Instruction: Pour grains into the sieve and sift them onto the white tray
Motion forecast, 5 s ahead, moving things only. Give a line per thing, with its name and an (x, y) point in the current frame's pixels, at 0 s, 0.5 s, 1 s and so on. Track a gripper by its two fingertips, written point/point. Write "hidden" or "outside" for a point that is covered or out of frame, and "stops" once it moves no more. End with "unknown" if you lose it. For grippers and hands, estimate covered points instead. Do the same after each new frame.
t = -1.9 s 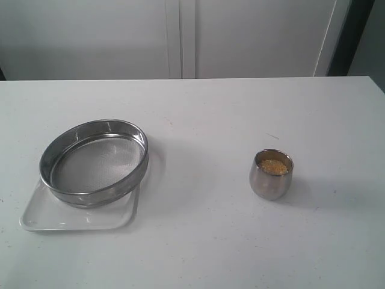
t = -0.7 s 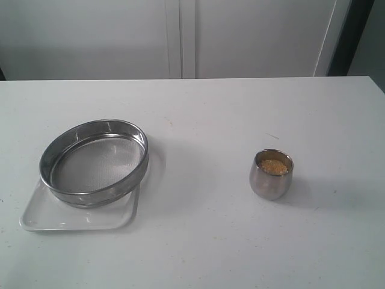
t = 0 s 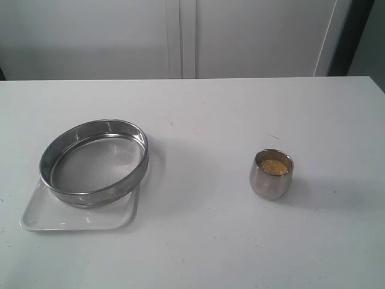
robot's right gripper: outside outside outside (375, 122)/(375, 122) (340, 134)/(340, 134) (323, 154)/(323, 154) (310, 180)/(310, 180) (291, 191)/(318, 185) (269, 187)/(314, 172) (266, 187)/(310, 171) (260, 192)/(302, 168)

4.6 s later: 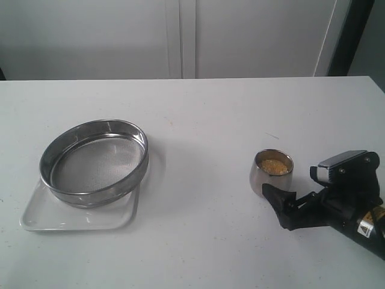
robot's right gripper: (266, 189)/(310, 171) (258, 194)/(299, 169) (258, 194)/(299, 170) (256, 194)/(297, 169) (254, 200)/(293, 176) (252, 191)/(291, 166) (250, 180)/(288, 158) (248, 185)/(282, 166) (250, 181)/(278, 167) stops

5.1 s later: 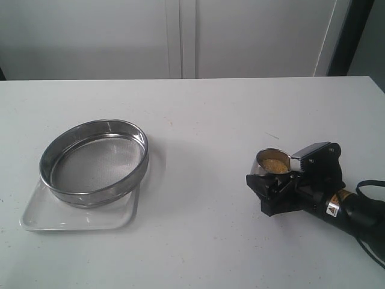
small steel cup: (271, 173) (270, 170) (268, 167) (268, 167) (268, 167) (268, 167) (254, 149) (240, 132) (226, 114) (208, 114) (175, 101)
robot's right gripper: (250, 181)/(278, 166) (248, 174)/(276, 160) (247, 174)/(274, 159) (246, 174)/(274, 159) (246, 174)/(274, 160) (246, 174)/(274, 160) (246, 156)/(274, 142) (217, 137)/(246, 118) (201, 127)/(230, 109) (188, 126)/(217, 108) (154, 120)/(185, 97)

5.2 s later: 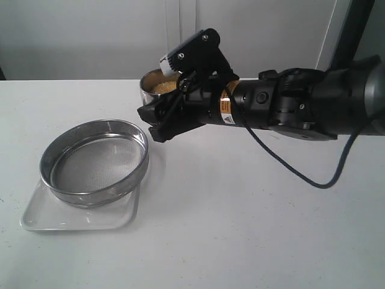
small steel cup: (162, 96) (125, 103) (113, 110) (114, 112) (115, 114) (116, 115) (117, 117) (117, 117) (118, 118) (119, 118) (124, 116)
robot's right gripper: (143, 113)/(175, 89) (110, 115)/(142, 91) (102, 123)/(130, 95) (111, 128)/(134, 96) (118, 126)/(138, 92) (117, 129)/(131, 93) (122, 136)/(126, 98) (125, 132)/(121, 94) (125, 132)/(114, 97) (132, 130)/(121, 95) (137, 127)/(127, 91)

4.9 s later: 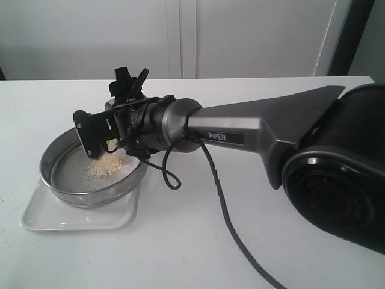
small steel cup: (125, 116) (119, 117) (109, 120) (103, 121) (97, 122) (111, 121) (119, 119) (119, 115) (117, 112) (108, 111) (105, 112)
robot's right gripper: (137, 127)/(127, 91) (129, 129)/(120, 93) (121, 131)/(108, 96) (107, 137)/(88, 103) (114, 133)/(93, 100) (131, 131)/(112, 99) (134, 133)/(113, 102) (132, 127)/(107, 99) (132, 122)/(105, 94) (124, 121)/(94, 94) (121, 119)/(89, 94)

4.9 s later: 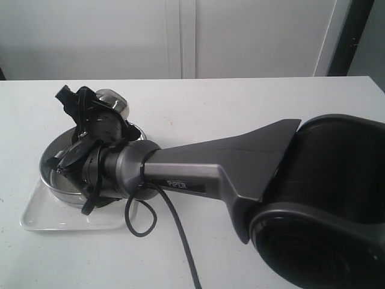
small steel cup: (106, 111) (99, 113) (99, 113) (106, 105) (120, 101) (141, 90) (182, 76) (231, 74) (288, 78) (331, 85) (322, 105)
robot's right gripper: (122, 120)/(91, 94) (115, 121)/(82, 97) (114, 122)/(82, 97) (117, 117)/(92, 85) (125, 115)/(118, 75) (132, 107)/(149, 68) (170, 94)/(196, 61) (215, 85)/(249, 62) (292, 85)/(331, 71) (307, 94)/(346, 88) (295, 113)/(330, 109)

